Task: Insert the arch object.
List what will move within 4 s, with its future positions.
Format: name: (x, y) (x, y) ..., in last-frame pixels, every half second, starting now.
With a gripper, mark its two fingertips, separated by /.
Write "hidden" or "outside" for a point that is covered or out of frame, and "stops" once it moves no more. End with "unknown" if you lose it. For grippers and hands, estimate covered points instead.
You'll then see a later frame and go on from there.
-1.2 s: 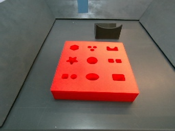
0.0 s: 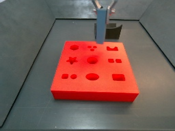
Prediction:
blue arch block: (101, 26) (108, 31) (110, 34) (112, 35) (113, 35) (116, 34) (117, 34) (116, 35) (115, 36)
gripper: (109, 23)/(97, 22) (116, 29)/(105, 26) (116, 34)/(108, 30) (116, 36)/(110, 31) (113, 36)/(112, 31) (117, 35)/(117, 30) (119, 34)/(117, 29) (117, 35)/(116, 30) (116, 36)/(115, 31)

